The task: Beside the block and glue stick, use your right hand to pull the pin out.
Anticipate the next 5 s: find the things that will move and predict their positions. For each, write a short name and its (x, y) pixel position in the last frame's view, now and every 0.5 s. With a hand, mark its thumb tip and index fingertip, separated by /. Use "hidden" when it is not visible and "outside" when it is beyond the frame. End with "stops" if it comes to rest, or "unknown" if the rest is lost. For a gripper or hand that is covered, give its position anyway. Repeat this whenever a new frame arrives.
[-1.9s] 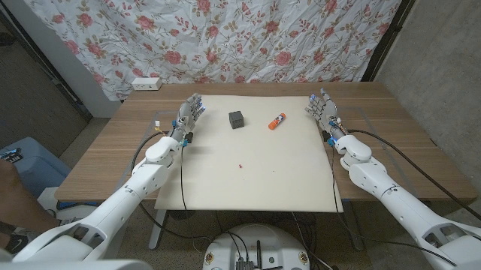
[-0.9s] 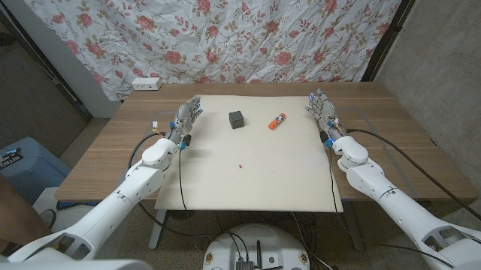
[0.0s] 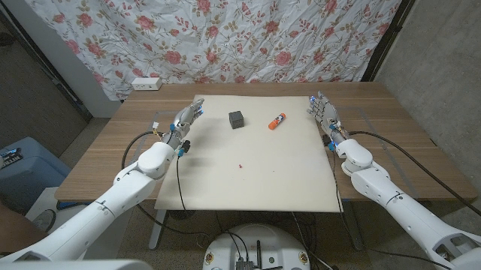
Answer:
left robot hand: (202, 101)/(203, 99) (207, 109)/(208, 104) (210, 115)/(208, 109) (211, 120)/(210, 113) (213, 127)/(212, 119) (215, 134)/(214, 124) (217, 141)/(214, 128) (216, 149)/(213, 137) (215, 154)/(212, 142) (216, 158)/(213, 147) (217, 162)/(214, 151)
right robot hand: (319, 92)/(312, 97) (322, 93)/(314, 98) (319, 94)/(312, 98) (317, 94)/(310, 100) (316, 95)/(310, 100) (315, 95)/(310, 100) (315, 96)/(310, 100) (315, 96)/(310, 100) (312, 97)/(308, 101) stops

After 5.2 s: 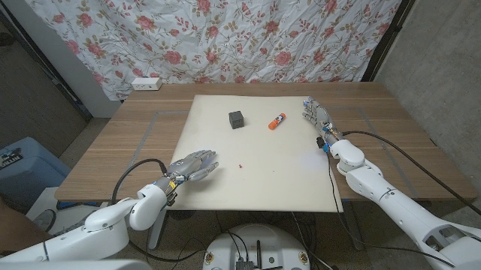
right robot hand: (310, 97)/(304, 102) (308, 95)/(304, 100) (305, 93)/(301, 97) (296, 96)/(292, 96) (288, 100)/(284, 95) (280, 106)/(275, 97) (270, 108)/(266, 101) (260, 112)/(259, 105) (254, 120)/(253, 109) (249, 127)/(247, 113) (246, 134)/(242, 118)

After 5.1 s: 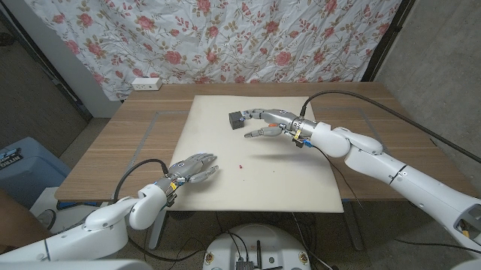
right robot hand: (245, 136)/(241, 119) (242, 143)/(237, 124) (242, 148)/(236, 130) (243, 154)/(235, 135) (244, 157)/(236, 139) (246, 159)/(237, 142) (247, 162)/(238, 145) (247, 166)/(238, 150) (247, 169)/(238, 154) (246, 170)/(239, 157) (245, 170)/(239, 160)

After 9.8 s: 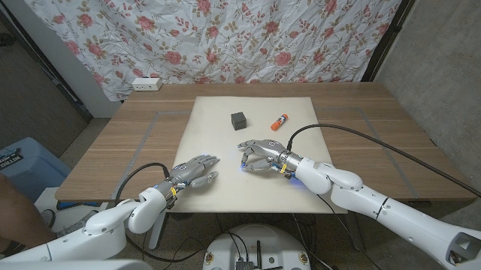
small red push pin: (243, 168) (243, 167) (243, 166) (243, 165) (243, 162) (242, 160) (241, 158) (240, 157) (240, 155) (241, 152) (243, 150)
left robot hand: (218, 173)/(219, 160) (218, 172)/(219, 159) (218, 172)/(220, 159) (218, 172)/(220, 158) (218, 172)/(220, 158) (218, 172)/(220, 158) (217, 171)/(220, 157) (216, 169)/(219, 156) (215, 166)/(218, 154) (213, 158)/(216, 147) (209, 151)/(211, 141)
right robot hand: (244, 169)/(243, 167) (244, 168)/(243, 166) (244, 166)/(243, 165) (244, 165)/(243, 163) (244, 162)/(242, 161) (244, 159)/(241, 158) (243, 157)/(241, 157) (242, 156)/(240, 155) (241, 155)/(240, 154) (242, 152)/(241, 151) (244, 150)/(243, 148)

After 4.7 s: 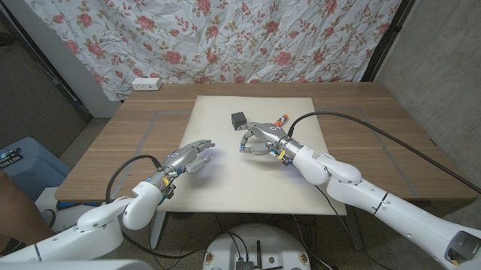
small red push pin: (241, 151) (244, 149) (246, 147) (250, 147) (254, 148) (258, 149) (262, 150) (263, 149) (262, 148) (261, 145) (261, 141)
left robot hand: (212, 155)/(215, 145) (207, 148)/(209, 138) (202, 141)/(203, 132) (198, 136)/(199, 127) (196, 131)/(196, 123) (193, 127)/(193, 119) (191, 123)/(190, 116) (188, 120)/(188, 113) (187, 117)/(187, 110) stops
right robot hand: (243, 151)/(241, 149) (245, 149)/(244, 147) (247, 148)/(247, 145) (250, 147)/(250, 145) (255, 148)/(254, 146) (259, 149)/(258, 148) (263, 150)/(261, 148) (264, 150)/(263, 148) (263, 151)/(262, 146) (261, 152)/(261, 143) (261, 153)/(261, 140)

